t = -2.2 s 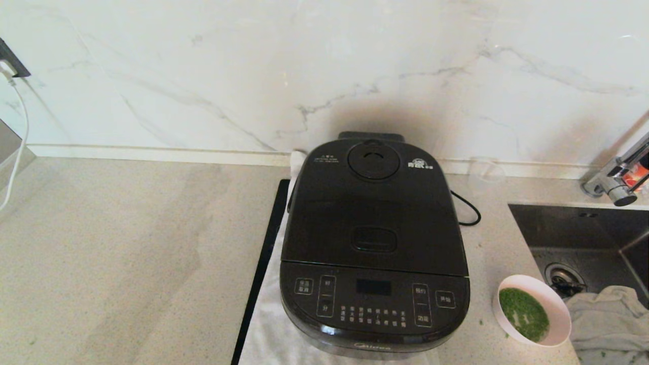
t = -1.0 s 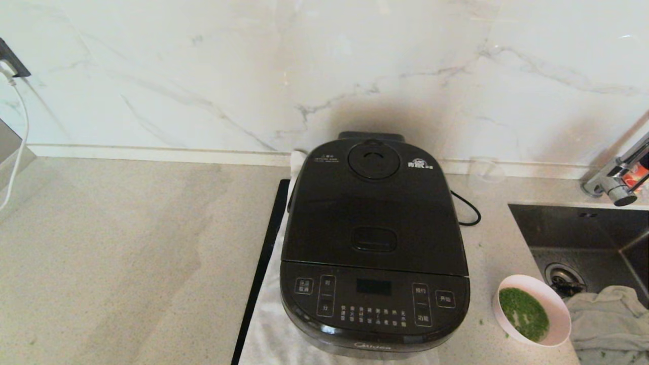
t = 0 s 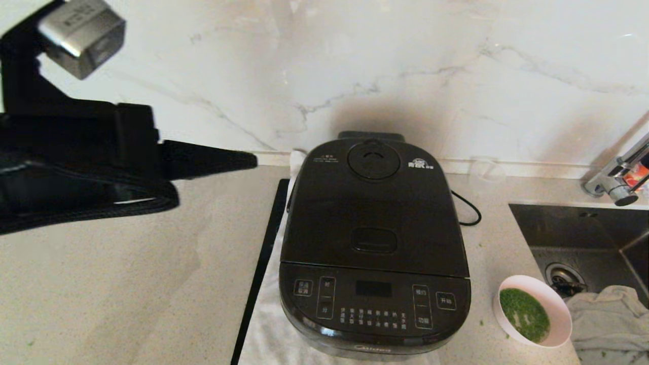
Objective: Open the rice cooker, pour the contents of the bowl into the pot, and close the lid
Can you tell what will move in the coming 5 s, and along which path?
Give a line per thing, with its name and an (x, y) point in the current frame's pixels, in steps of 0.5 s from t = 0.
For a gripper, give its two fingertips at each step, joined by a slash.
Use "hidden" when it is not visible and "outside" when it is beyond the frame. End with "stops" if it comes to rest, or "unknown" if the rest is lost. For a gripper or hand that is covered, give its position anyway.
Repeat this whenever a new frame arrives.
black rice cooker lid: (374, 207) (374, 207) (374, 207) (374, 207) (374, 207) (378, 191) (387, 156) (396, 121) (397, 106) (396, 95) (396, 84)
robot's left gripper: (254, 157)/(254, 157) (328, 211)/(329, 211) (359, 221)/(359, 221) (361, 233)/(362, 233) (370, 233)/(371, 233) (368, 237)/(368, 237) (358, 209)/(359, 209) (330, 107)/(331, 107) outside (117, 273)/(117, 274) (252, 291)/(252, 291)

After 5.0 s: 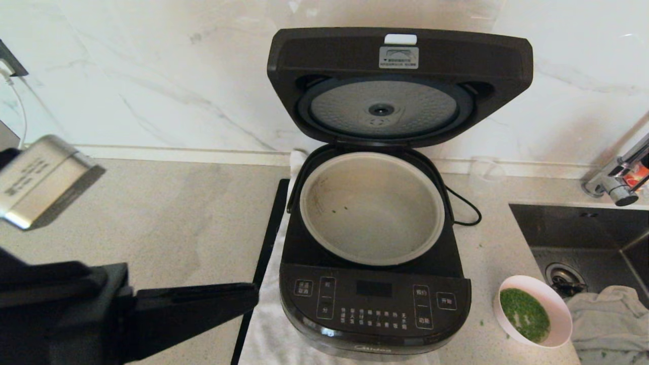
black rice cooker lid: (396, 84) (396, 84) (396, 84) (396, 84) (396, 77) (396, 68) (394, 61) stops
robot's left gripper: (252, 291)/(252, 291) (339, 210)/(339, 210) (380, 150)/(380, 150) (384, 109)/(385, 109) (386, 90)/(387, 90) (381, 72)/(382, 72) (376, 52)/(377, 51) (375, 51)/(375, 51) (365, 79)/(366, 79) (240, 147)/(241, 148) (0, 201)/(1, 200)

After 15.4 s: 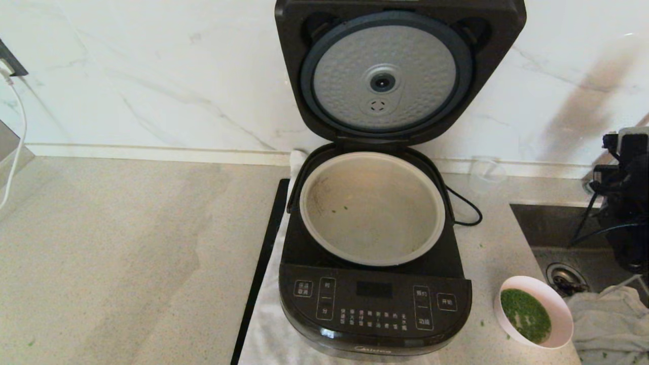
pink bowl of chopped greens: (532, 310) (532, 310) (532, 310) (532, 310) (532, 310) (532, 308) (528, 298) (522, 289) stops
robot's right gripper: (643, 163)/(644, 163) (601, 194)/(602, 194) (595, 303)/(596, 303) (590, 361)/(591, 362) outside (557, 345)/(601, 356) (552, 334)/(600, 348) (554, 300)/(602, 319) (545, 289)/(592, 310) (537, 289)/(583, 309) (537, 292)/(575, 308)

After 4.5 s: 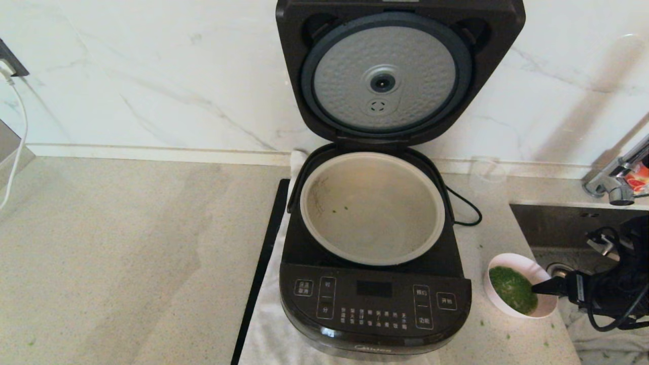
pink bowl of chopped greens: (520, 287) (522, 287) (532, 285) (544, 282) (560, 277) (606, 268) (644, 271) hidden (648, 270) (647, 264) (644, 257)
robot's right gripper: (538, 288)/(584, 309) (536, 292)/(576, 309) (553, 299)/(558, 301) (557, 301)/(559, 301) (575, 290)/(576, 291) (624, 285)/(625, 286) outside outside outside outside outside

